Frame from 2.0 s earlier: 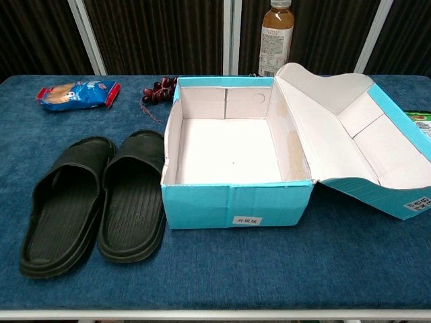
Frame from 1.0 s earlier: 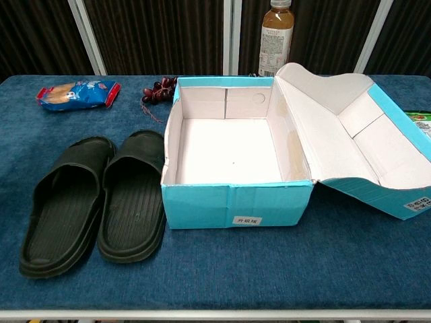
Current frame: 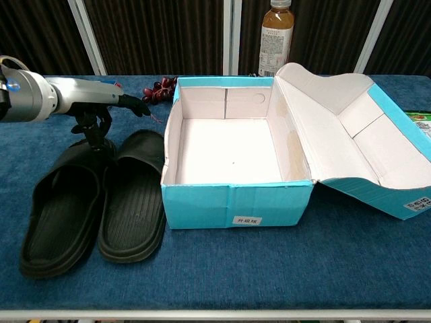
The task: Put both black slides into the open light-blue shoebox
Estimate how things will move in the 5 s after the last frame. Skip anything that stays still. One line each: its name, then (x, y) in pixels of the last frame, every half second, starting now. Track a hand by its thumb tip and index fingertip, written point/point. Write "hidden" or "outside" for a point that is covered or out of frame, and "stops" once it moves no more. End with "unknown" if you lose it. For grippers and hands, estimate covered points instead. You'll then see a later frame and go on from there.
black slide sandal: (133, 196) (133, 196) (129, 189) (111, 126) (162, 63) (230, 76) (257, 106) (264, 126) stops
five-fingered robot hand: (114, 163)/(150, 114) (123, 180)/(154, 140) (123, 163)/(144, 131) (98, 100)/(115, 69) (152, 43)/(161, 12) (219, 59)/(227, 23) (244, 90)/(249, 53) (252, 115)/(258, 78) (250, 125)/(255, 81) (238, 123)/(251, 62) (224, 108)/(267, 47)

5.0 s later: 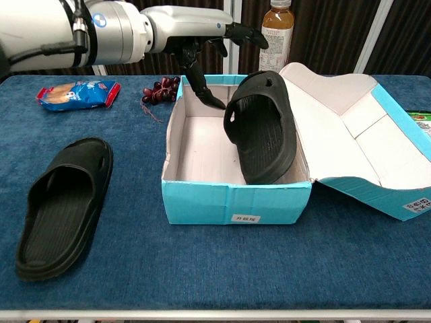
black slide sandal: (262, 127) (262, 127) (251, 137) (240, 141) stops
black slide sandal: (63, 209) (63, 209) (63, 209) (63, 209) (63, 209) (63, 209) (63, 209) (56, 208) (57, 152) (131, 75) (192, 71)
light-blue shoebox: (276, 146) (276, 146) (275, 145) (266, 142) stops
five-fingered robot hand: (224, 108)/(267, 47) (253, 128)/(303, 95) (226, 138)/(271, 110) (222, 151)/(266, 124) (172, 95)/(207, 59) (63, 138)/(102, 83) (54, 179)/(88, 124) (56, 182)/(79, 145) (53, 127)/(73, 95) (124, 58)/(137, 19) (185, 56)/(199, 12)

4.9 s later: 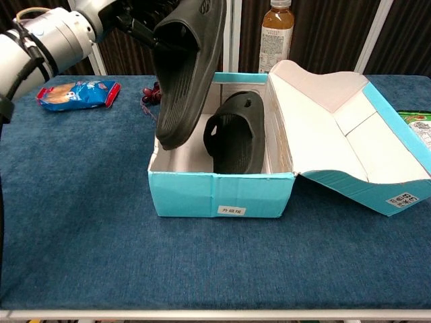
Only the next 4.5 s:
black slide sandal: (188, 66) (211, 89) (207, 105) (203, 118) (197, 128) (192, 131) (192, 132) (190, 133) stops
five-fingered robot hand: (181, 51)/(194, 8) (204, 73)/(217, 28) (199, 94)/(208, 48) (197, 111)/(203, 69) (192, 124)/(202, 80) (175, 120)/(204, 67) (175, 117)/(211, 78) (180, 121)/(213, 96) (103, 67)/(124, 22) outside

